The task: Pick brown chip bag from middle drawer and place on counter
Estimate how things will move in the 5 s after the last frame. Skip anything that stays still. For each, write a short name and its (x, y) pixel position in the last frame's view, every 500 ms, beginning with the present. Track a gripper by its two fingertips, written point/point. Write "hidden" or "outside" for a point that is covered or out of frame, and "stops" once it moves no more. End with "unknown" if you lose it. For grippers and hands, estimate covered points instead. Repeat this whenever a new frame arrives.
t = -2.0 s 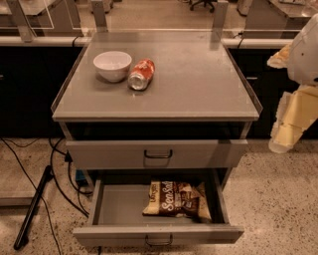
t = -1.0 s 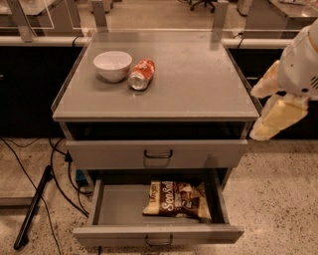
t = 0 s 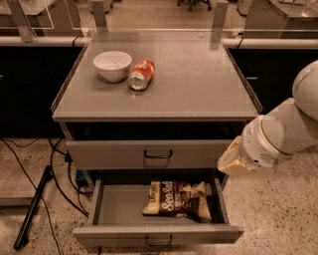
robot gripper: (219, 163)/(220, 168) (215, 174)/(215, 179) (210, 184)/(211, 189) (200, 197)/(201, 201) (199, 201)/(200, 207) (195, 203)/(196, 209) (187, 203)/(187, 207) (181, 201)/(181, 205) (177, 198)/(178, 202) (179, 192)/(177, 206) (183, 180)/(176, 220)

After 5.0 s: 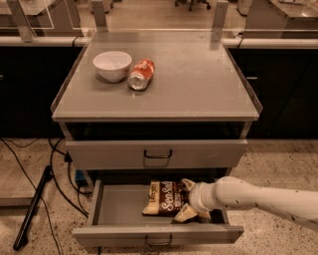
brown chip bag: (177, 200) (177, 200) (177, 200) (177, 200) (178, 200) (179, 199) (180, 198) (182, 202) (183, 202) (184, 200) (185, 199)
robot gripper: (183, 180)/(176, 220) (182, 178)/(175, 218) (178, 178)/(172, 214) (179, 178)/(172, 216) (181, 183)/(176, 215) (182, 189)/(178, 210) (181, 195)/(179, 205) (185, 197)/(183, 207) (186, 196)/(184, 206) (187, 194)/(185, 204) (188, 192)/(186, 202)

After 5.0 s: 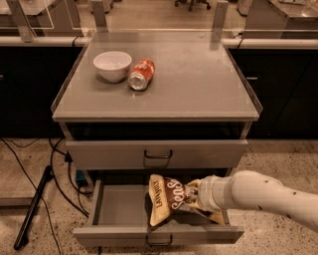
brown chip bag: (185, 199) (184, 187) (182, 175) (183, 161) (185, 130) (189, 99) (188, 81) (182, 80) (179, 81) stops
robot gripper: (188, 192)/(186, 202) (187, 177)/(185, 191) (187, 163)/(184, 180) (187, 148)/(185, 166) (191, 117)/(188, 136) (194, 87)/(191, 106) (193, 70)/(190, 88) (188, 70)/(184, 87) (184, 73)/(180, 89) stops

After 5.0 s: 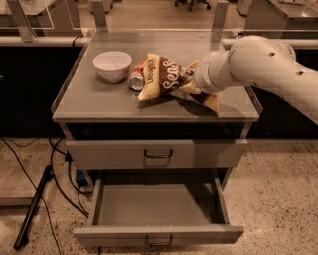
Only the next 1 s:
robot gripper: (184, 73)/(180, 89) (188, 66)/(179, 94) (198, 48)/(176, 110)

